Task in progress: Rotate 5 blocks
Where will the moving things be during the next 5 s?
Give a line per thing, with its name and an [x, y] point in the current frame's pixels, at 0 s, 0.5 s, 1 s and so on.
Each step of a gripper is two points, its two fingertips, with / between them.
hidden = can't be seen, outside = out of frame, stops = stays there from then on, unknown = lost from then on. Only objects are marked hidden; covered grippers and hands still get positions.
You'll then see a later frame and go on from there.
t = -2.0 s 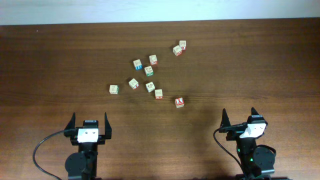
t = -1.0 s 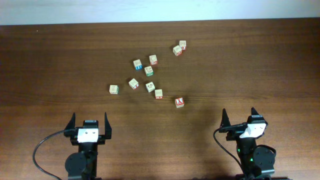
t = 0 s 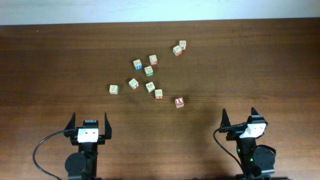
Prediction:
robot's left gripper: [75, 114]/[104, 114] [75, 114]/[104, 114] [75, 114]/[104, 114] [75, 114]/[104, 114] [75, 114]/[104, 114] [75, 114]/[104, 114] [75, 114]/[104, 114] [73, 107]/[104, 110] [75, 82]/[106, 87] [97, 75]/[121, 80] [101, 77]/[123, 81]
robot's right gripper: [225, 109]/[251, 108] [225, 109]/[251, 108] [225, 109]/[251, 108] [225, 109]/[251, 108] [225, 109]/[251, 108] [225, 109]/[251, 108] [226, 108]/[252, 107] [224, 106]/[254, 98] [216, 85]/[242, 75] [184, 77]/[204, 71] [175, 88]/[189, 86]

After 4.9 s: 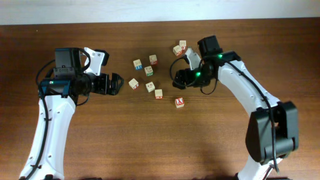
red-topped letter block: [179, 102] [179, 102] [180, 104] [181, 106] [182, 103] [191, 99] [197, 96] stops
wooden block with red side: [158, 94] [158, 94] [158, 94] [158, 94] [158, 94] [158, 94] [158, 94] [158, 94] [158, 94] [164, 95] [180, 94]
robot's right gripper: [173, 85]/[188, 83] [172, 97]/[181, 95] [176, 99]/[185, 98] [176, 109]/[188, 107] [178, 105]/[186, 104] [193, 97]/[201, 96] [187, 91]/[203, 88] [155, 86]/[171, 84] [153, 91]/[165, 89] [158, 95]/[165, 94] [181, 94]/[186, 94]

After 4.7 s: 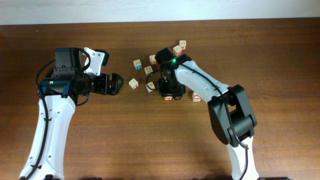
wooden block with red side: [168, 95] [187, 93] stops
wooden block with blue side: [150, 87] [150, 87] [150, 87] [150, 87] [150, 87] [152, 87] [158, 90] [170, 93] [178, 93] stops
robot's right gripper: [165, 96]/[171, 95] [185, 94]/[191, 94] [185, 96]/[194, 96] [162, 64]/[175, 64] [144, 81]/[155, 79] [146, 88]/[155, 86] [154, 92]/[160, 90] [171, 93]/[178, 93] [165, 81]/[180, 81] [142, 63]/[157, 60] [144, 69]/[153, 66]

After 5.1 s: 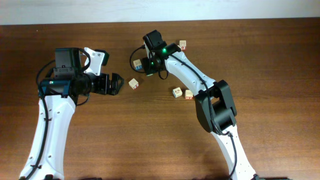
wooden block with green side: [149, 71] [152, 75] [170, 90] [168, 97] stops
wooden block with red letter: hidden hidden [153, 60] [153, 60] [153, 60] [153, 60] hidden hidden hidden hidden [158, 75]
robot's right gripper: [145, 69]/[153, 67] [149, 76]/[154, 74] [167, 89]/[172, 88] [163, 97]/[172, 96] [153, 67]/[167, 65] [147, 58]/[161, 55] [150, 60]/[157, 58] [156, 69]/[162, 68] [148, 59]/[159, 54] [151, 61]/[156, 58] [154, 70]/[159, 68]

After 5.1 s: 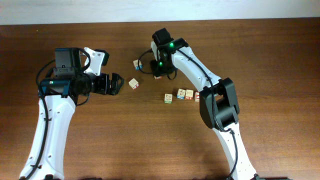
wooden block with red letter: [158, 75] [157, 92] [158, 100] stops
robot's left gripper: [101, 77]/[124, 81] [101, 77]/[123, 81] [101, 77]/[124, 81] [101, 75]/[123, 79] [108, 65]/[130, 70] [112, 54]/[124, 54] [115, 62]/[124, 62] stops
robot's right gripper: [154, 75]/[159, 74] [151, 101]/[157, 100] [154, 92]/[163, 91] [166, 43]/[181, 42] [190, 56]/[207, 55] [180, 82]/[190, 82] [178, 96]/[179, 96] [175, 97]/[176, 97] [174, 97]/[174, 97] [171, 97]/[171, 97] [171, 92]/[172, 92]

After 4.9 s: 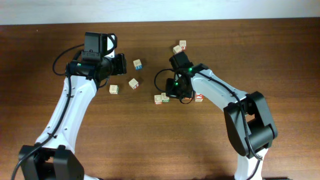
wooden block with blue side: hidden [181, 93] [181, 93] [181, 93] [181, 93] [181, 93] [181, 93] [181, 93] [179, 99] stops
robot's right gripper: [170, 95]/[171, 95] [168, 84]/[169, 84] [163, 91]/[164, 91] [163, 91]/[164, 91] [163, 91]/[163, 91] [159, 84]/[161, 84] [189, 62]/[190, 62] [186, 82]/[187, 82] [179, 93]/[180, 93] [187, 90]/[187, 90] [182, 104]/[182, 104]

